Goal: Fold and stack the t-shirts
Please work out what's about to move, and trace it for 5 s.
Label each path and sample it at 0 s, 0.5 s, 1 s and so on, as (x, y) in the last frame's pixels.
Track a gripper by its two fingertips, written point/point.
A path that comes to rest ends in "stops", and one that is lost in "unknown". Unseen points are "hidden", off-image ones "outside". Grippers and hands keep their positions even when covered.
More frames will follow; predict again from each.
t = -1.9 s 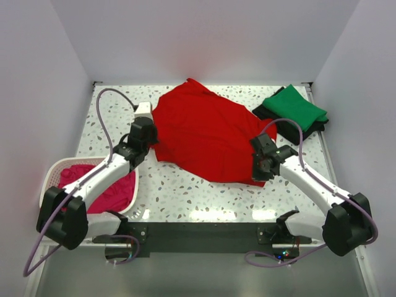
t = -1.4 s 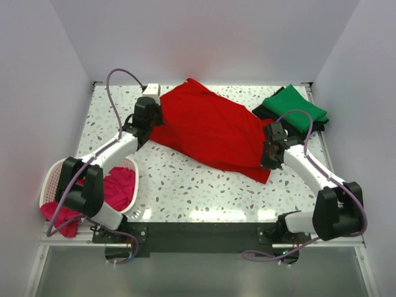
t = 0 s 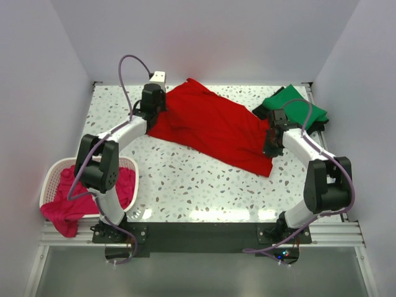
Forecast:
red t-shirt: (210, 127) (210, 127) (210, 127) (209, 127) (207, 127) (207, 127) (207, 127) (207, 128) (205, 129) (203, 133) (202, 138)
robot's left gripper: (160, 100)/(160, 100) (157, 100)/(157, 100) (154, 100)/(172, 101) (151, 124)/(168, 121) (144, 122)/(160, 116) (144, 124)/(160, 119) (148, 122)/(163, 117) (149, 125)/(164, 120) (146, 125)/(162, 119) (140, 125)/(155, 118) (134, 131)/(149, 123)
robot's right gripper: (268, 156)/(268, 156) (269, 157)/(269, 157) (261, 150)/(276, 154) (261, 163)/(276, 167) (258, 171)/(271, 175) (252, 170)/(263, 174) (251, 173)/(259, 176) (255, 178)/(257, 178) (252, 179)/(252, 179) (251, 186)/(251, 186) (249, 195)/(249, 195)

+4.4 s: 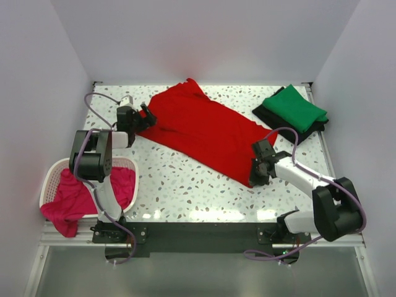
red t-shirt: (204, 132) (202, 137) (199, 144) (198, 144) (197, 144) (197, 144) (197, 144) (197, 144) (197, 144) (197, 144) (196, 147)
robot's left gripper: (140, 125)/(155, 118) (136, 130)/(151, 122) (130, 136)/(146, 127) (145, 137)/(161, 131) (150, 136)/(166, 131) (152, 136)/(168, 130) (158, 132)/(172, 126) (166, 127)/(181, 123) (176, 122)/(190, 119) (163, 119)/(177, 115) (159, 128)/(172, 122)
robot's right gripper: (251, 185)/(251, 185) (249, 194)/(249, 194) (247, 195)/(253, 196) (240, 176)/(256, 178) (239, 176)/(255, 177) (238, 176)/(254, 176) (238, 175)/(254, 176) (237, 175)/(253, 175) (237, 173)/(253, 174) (232, 164)/(248, 165) (231, 169)/(245, 170)

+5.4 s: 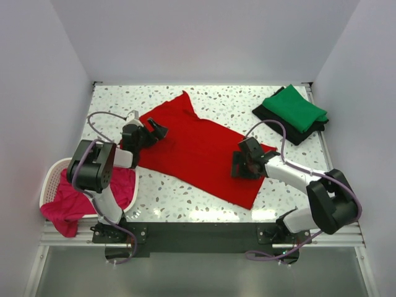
robot's left gripper: (153, 135)/(167, 129) (152, 111)/(167, 104) (161, 80)/(176, 78) (169, 84)/(184, 84) (173, 86)/(187, 87) (176, 91)/(189, 91) (180, 90)/(192, 89) (180, 92)/(191, 91) (185, 93)/(187, 92) (185, 95)/(186, 95) (184, 90)/(184, 90)
robot's right gripper: (232, 175)/(246, 177) (249, 158)/(265, 162) (266, 154)/(277, 159) (272, 150)/(279, 153) (274, 151)/(278, 153) (275, 151)/(278, 152) (274, 150)/(276, 152) stops

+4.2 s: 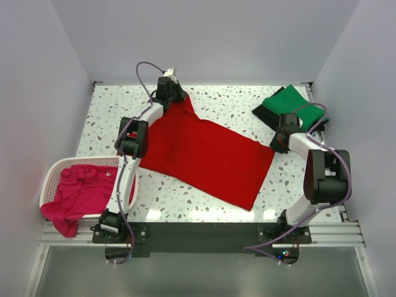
robot's left gripper: (186, 94)/(186, 94) (185, 94)/(185, 94) (181, 89)/(181, 89) (171, 88)/(171, 88) (156, 100)/(156, 99) (147, 110)/(147, 109) (150, 113)/(150, 113) (150, 112)/(150, 112) (149, 111)/(149, 111) (149, 111)/(149, 111) (143, 113)/(143, 113)
robot's right gripper: (273, 149)/(275, 149) (275, 149)/(275, 149) (275, 149)/(275, 149) (275, 151)/(275, 151) (271, 154)/(271, 154) (271, 160)/(271, 160) (268, 150)/(274, 152) (268, 147)/(273, 149) (269, 143)/(271, 144) (271, 145)/(271, 145) (265, 147)/(265, 147)

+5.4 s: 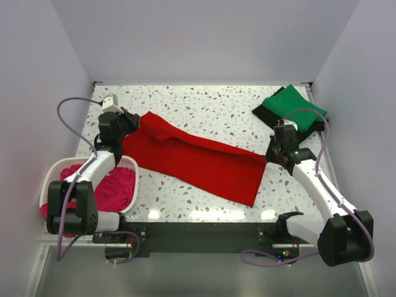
robot's left gripper: (138, 117)/(138, 117) (134, 122)/(135, 122) (134, 129)/(135, 129) (134, 129)/(134, 129) (135, 131)/(135, 131) (134, 132)/(134, 132) (136, 133)/(136, 133) (136, 135)/(136, 135) (135, 135)/(135, 135) (130, 139)/(139, 135) (133, 141)/(143, 137)
robot's right gripper: (268, 156)/(268, 156) (264, 167)/(264, 167) (258, 171)/(265, 172) (238, 172)/(246, 171) (173, 161)/(181, 157) (151, 159)/(159, 154) (152, 156)/(160, 151) (158, 151)/(159, 150) (162, 154)/(162, 153) (165, 155)/(165, 155) (166, 156)/(167, 156)

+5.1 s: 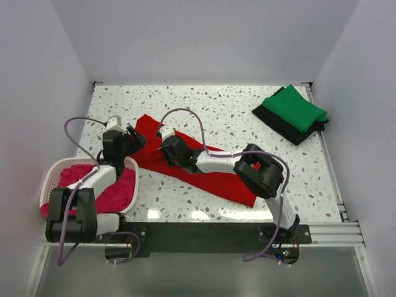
red t-shirt: (190, 163) (190, 163) (191, 163) (191, 163) (192, 163) (194, 159) (192, 159) (189, 161) (189, 161) (189, 159) (191, 153)
robot's left gripper: (135, 142)/(145, 137) (144, 139)/(152, 135) (144, 137)/(153, 132) (148, 129)/(160, 125) (158, 136)/(170, 133) (172, 122)/(182, 120) (186, 113)/(197, 113) (190, 108)/(201, 108) (182, 116)/(194, 116) (187, 117)/(199, 117) (193, 112)/(203, 112)
robot's right gripper: (166, 156)/(167, 156) (168, 158)/(169, 158) (170, 161)/(177, 156) (198, 155)/(210, 150) (213, 160)/(225, 158) (212, 168)/(225, 168) (194, 177)/(206, 176) (197, 185)/(209, 181) (197, 192)/(209, 187) (196, 193)/(208, 188) (200, 190)/(212, 186)

